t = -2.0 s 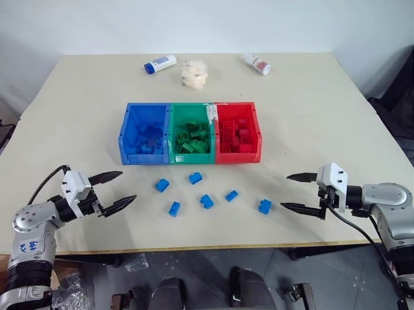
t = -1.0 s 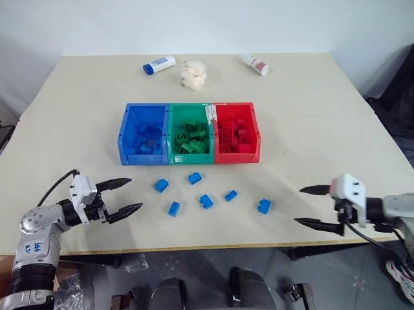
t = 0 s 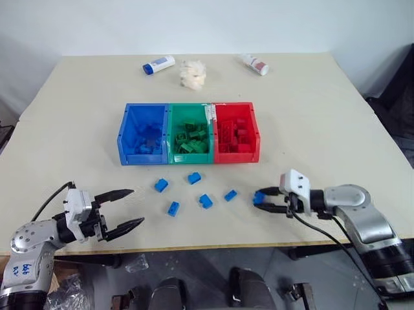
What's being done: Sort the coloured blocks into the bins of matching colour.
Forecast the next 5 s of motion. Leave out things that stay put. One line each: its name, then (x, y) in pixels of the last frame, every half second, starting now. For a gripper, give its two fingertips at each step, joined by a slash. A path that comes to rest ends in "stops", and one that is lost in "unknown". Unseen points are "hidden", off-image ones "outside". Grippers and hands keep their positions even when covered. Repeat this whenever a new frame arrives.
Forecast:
blue block: (259, 198) (203, 147) (137, 116) (134, 140) (135, 140) (138, 139) (136, 139) (132, 140) (130, 141) (133, 141) (136, 141)
blue block: (231, 196) (230, 196) (225, 196) (226, 195) (226, 195) (229, 195) (223, 189) (199, 169) (154, 140) (147, 136) (150, 135)
blue block: (174, 209) (173, 209) (168, 211) (169, 211) (169, 210) (172, 209) (170, 210) (167, 210) (166, 211) (167, 211) (169, 210)
blue block: (162, 185) (160, 186) (155, 187) (156, 187) (156, 187) (159, 185) (157, 186) (154, 187) (152, 188) (154, 187) (156, 187)
left gripper: (135, 191)/(145, 218) (136, 183)/(147, 209) (138, 177)/(149, 204) (137, 172)/(149, 198) (137, 185)/(146, 212) (142, 183)/(151, 211) (144, 185)/(153, 213) (145, 185)/(154, 213) (147, 181)/(157, 209) (147, 180)/(157, 209) (144, 185)/(152, 214)
right gripper: (257, 191)/(254, 205) (203, 140)/(198, 156) (147, 109)/(139, 128) (193, 143)/(186, 174) (267, 192)/(263, 221) (234, 185)/(229, 212) (220, 181)/(217, 199) (194, 159)/(191, 175) (161, 119)/(148, 144) (207, 152)/(200, 184) (233, 180)/(232, 211)

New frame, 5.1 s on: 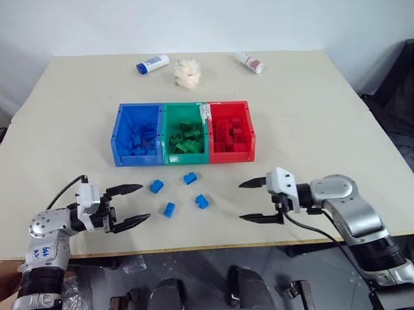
blue block: (202, 201) (203, 200) (191, 181) (151, 131) (136, 132) (136, 132) (140, 131) stops
blue block: (169, 210) (171, 209) (169, 210) (166, 211) (166, 211) (166, 211) (168, 211) (169, 211) (170, 211) (167, 197) (140, 136)
left gripper: (143, 186)/(151, 214) (143, 188)/(151, 217) (142, 188)/(151, 217) (144, 183)/(154, 212) (146, 181)/(156, 209) (134, 194)/(146, 223) (113, 223)/(131, 256) (143, 213)/(157, 238) (175, 201)/(184, 216) (171, 189)/(174, 192) (142, 126)/(147, 130)
right gripper: (239, 186)/(239, 217) (199, 186)/(198, 210) (187, 174)/(185, 188) (162, 127)/(156, 148) (175, 136)/(169, 169) (236, 184)/(240, 214) (245, 178)/(248, 207) (244, 178)/(246, 207) (243, 178)/(243, 207) (244, 176)/(243, 205) (245, 174)/(243, 203)

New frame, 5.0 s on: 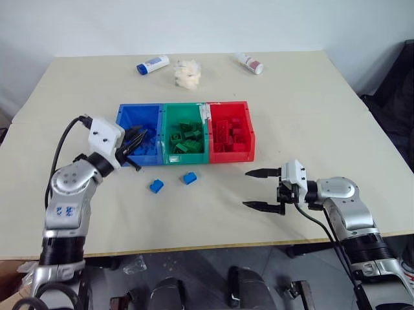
blue block: (157, 186) (157, 186) (157, 186) (156, 187) (157, 193) (152, 183) (143, 165) (134, 146) (137, 145) stops
blue block: (190, 178) (190, 178) (190, 178) (189, 178) (189, 178) (189, 178) (188, 179) (188, 179) (190, 178) (191, 179) (197, 183)
left gripper: (142, 126)/(147, 130) (142, 136)/(160, 163) (117, 192)/(131, 220) (144, 186)/(157, 211) (160, 188)/(165, 200) (153, 184)/(158, 198) (135, 177)/(143, 198) (116, 170)/(129, 198) (147, 179)/(158, 205) (184, 175)/(194, 197) (195, 179)/(199, 188)
right gripper: (245, 174)/(243, 203) (243, 170)/(240, 199) (245, 175)/(245, 204) (244, 172)/(243, 201) (248, 172)/(246, 202) (249, 172)/(247, 201) (250, 171)/(247, 200) (250, 170)/(247, 198) (251, 170)/(249, 200) (252, 171)/(249, 200) (256, 170)/(252, 200)

